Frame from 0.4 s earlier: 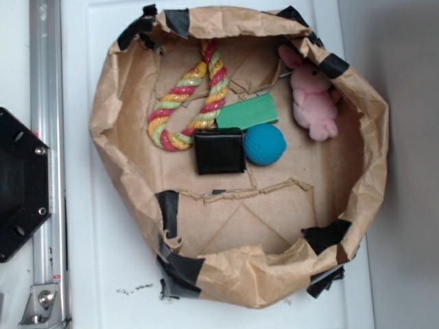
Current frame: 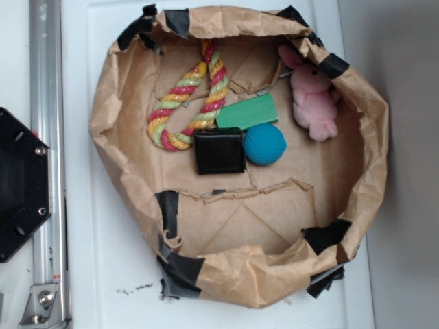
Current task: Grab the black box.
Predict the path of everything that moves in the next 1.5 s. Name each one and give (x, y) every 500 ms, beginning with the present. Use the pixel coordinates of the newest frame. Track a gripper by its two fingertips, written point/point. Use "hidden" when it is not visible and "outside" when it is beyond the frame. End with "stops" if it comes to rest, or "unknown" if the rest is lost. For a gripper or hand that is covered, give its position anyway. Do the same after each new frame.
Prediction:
black robot gripper: outside (89, 151)/(163, 134) (141, 154)/(202, 143) (189, 153)/(247, 149)

